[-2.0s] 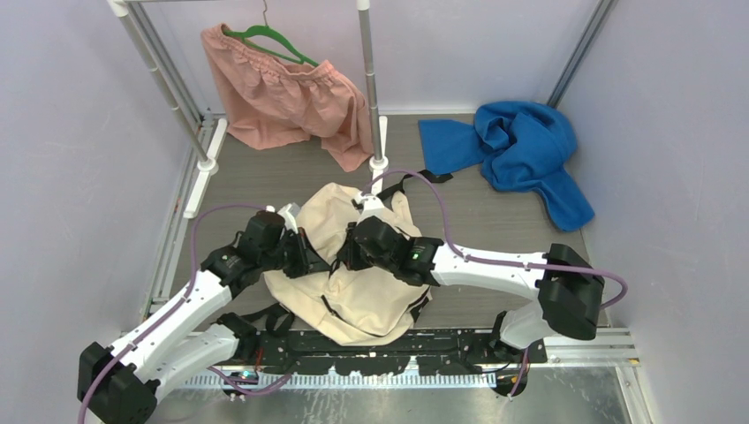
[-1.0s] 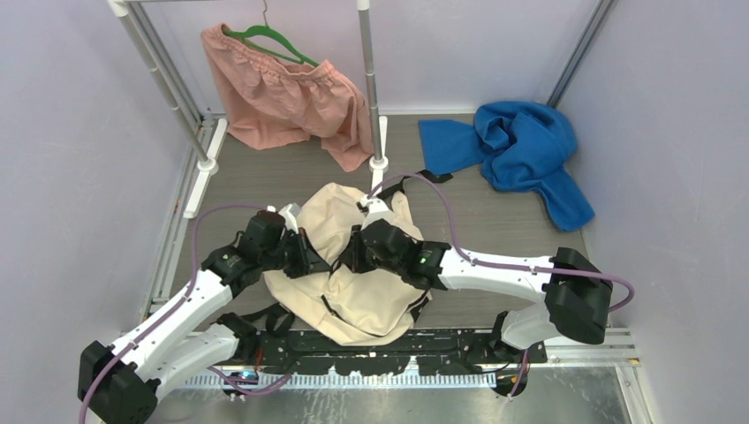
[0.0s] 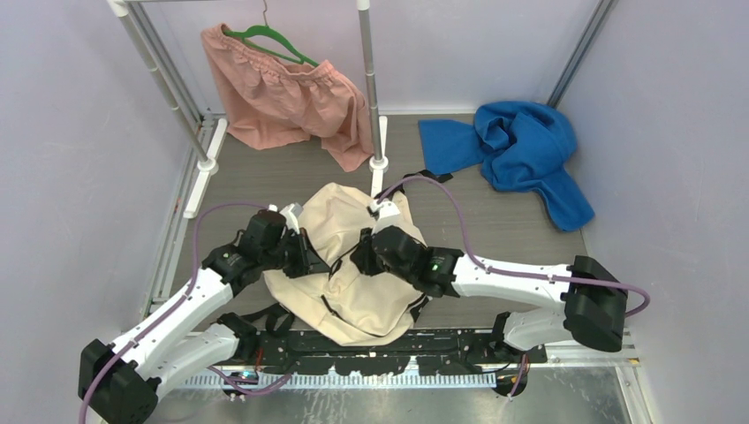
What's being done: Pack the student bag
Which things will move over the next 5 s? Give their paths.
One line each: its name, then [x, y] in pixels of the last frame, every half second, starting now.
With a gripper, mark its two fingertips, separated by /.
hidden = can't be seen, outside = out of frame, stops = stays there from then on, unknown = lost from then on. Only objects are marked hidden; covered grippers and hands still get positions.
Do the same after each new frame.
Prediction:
robot's right gripper: [351, 258]/[355, 256] [349, 266]/[353, 265] [352, 258]/[364, 256] [336, 251]/[348, 248] [328, 251]/[341, 249] [327, 260]/[341, 258] [325, 262]/[336, 262] [328, 265]/[330, 265] [336, 266]/[336, 266] [341, 263]/[341, 263] [332, 263]/[349, 262]

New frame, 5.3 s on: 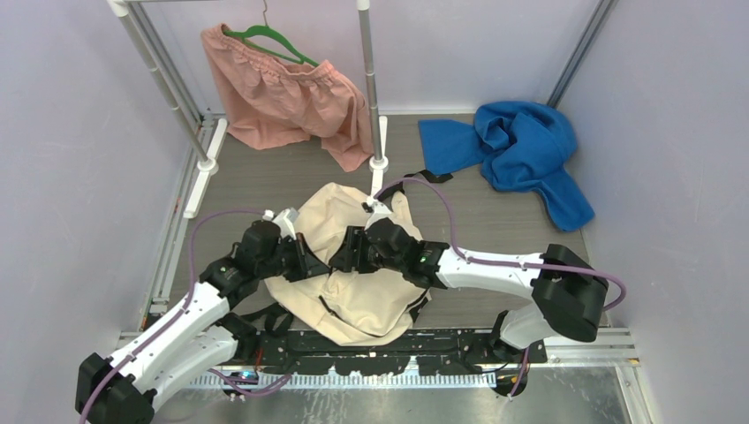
robot's left gripper: [328, 269]/[328, 269] [327, 270]/[328, 270] [327, 270]/[328, 270] [327, 271]/[328, 271] [326, 271]/[327, 271] [322, 271]/[323, 271] [319, 271]/[320, 271] [318, 272]/[318, 271] [316, 272]/[316, 272] [315, 273]/[316, 273] [307, 283]/[322, 280]
robot's right gripper: [330, 262]/[346, 261] [328, 261]/[342, 263] [326, 266]/[337, 268] [326, 267]/[332, 269] [328, 267]/[328, 267] [325, 268]/[325, 268] [322, 271]/[322, 271] [325, 265]/[325, 265] [330, 256]/[330, 256] [345, 248]/[345, 248] [349, 244]/[349, 244]

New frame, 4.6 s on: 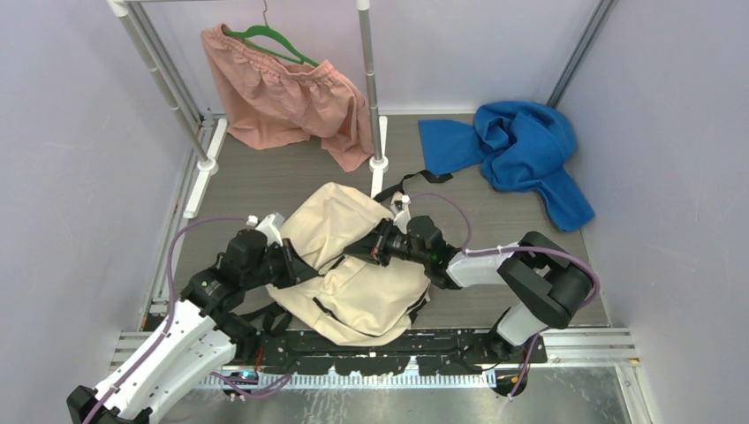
robot's left gripper: [315, 273]/[316, 272] [306, 280]/[320, 278] [324, 261]/[337, 262] [342, 251]/[348, 252] [346, 253]/[352, 253] [351, 255]/[352, 255] [355, 259]/[356, 259] [358, 256]/[359, 256] [360, 254]/[361, 254] [357, 248]/[358, 248] [365, 235]/[366, 235]
robot's right gripper: [346, 247]/[346, 247] [349, 244]/[349, 244] [348, 239]/[348, 239] [347, 237]/[347, 237] [347, 237]/[347, 237] [360, 232]/[368, 237] [344, 286]/[359, 284] [346, 285]/[346, 285] [346, 286]/[346, 286] [347, 285]/[350, 284] [367, 270]/[381, 266]

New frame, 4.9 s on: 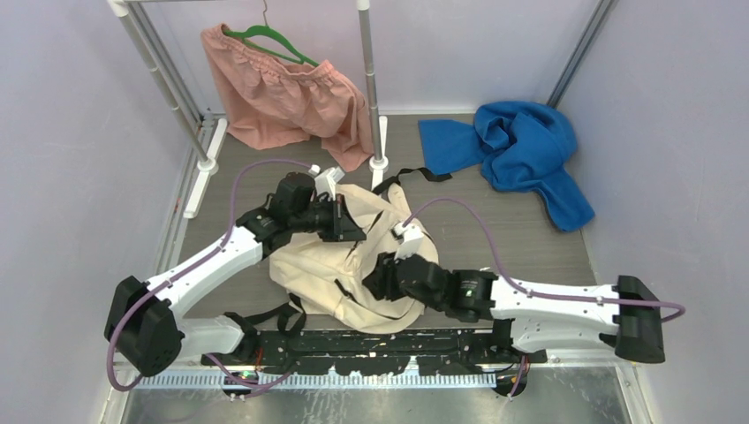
cream backpack: [357, 258] [356, 258] [355, 258] [355, 258] [355, 258] [356, 258] [375, 256] [386, 255] stops
robot's left gripper: [364, 235]/[365, 235] [367, 234]/[368, 234] [366, 233]/[367, 233] [363, 233]/[364, 233] [357, 233]/[358, 233] [356, 235]/[357, 235] [364, 237]/[365, 237] [385, 238]/[385, 238] [392, 230]/[392, 230] stops
robot's right gripper: [364, 279]/[377, 275] [353, 246]/[368, 245] [347, 243]/[360, 242] [346, 242]/[358, 240] [347, 242]/[358, 239] [340, 284]/[357, 277] [390, 275]/[390, 275] [412, 260]/[429, 259] [392, 249]/[401, 248] [405, 249]/[405, 249] [407, 254]/[407, 254]

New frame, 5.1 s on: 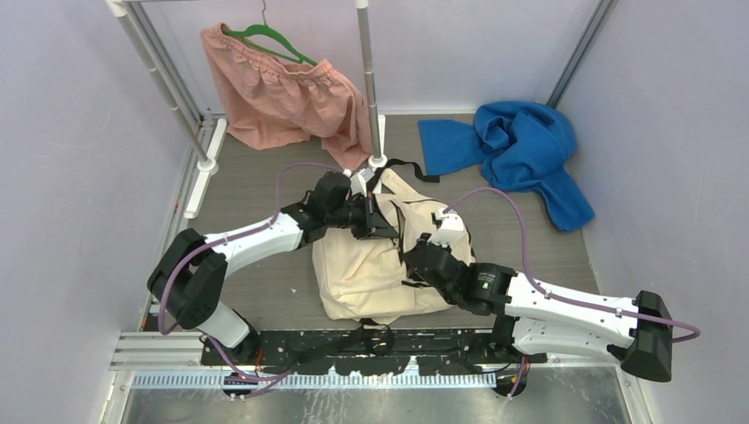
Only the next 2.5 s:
robot's left gripper: [395, 233]/[396, 233] [397, 220]/[398, 219] [392, 201]/[393, 201] [390, 193]/[390, 193] [374, 178]/[390, 178] [297, 233]/[319, 234]
robot's right gripper: [407, 255]/[407, 255] [407, 259]/[407, 259] [408, 264]/[408, 264] [417, 268]/[417, 268] [401, 258]/[430, 255] [464, 186]/[494, 205]

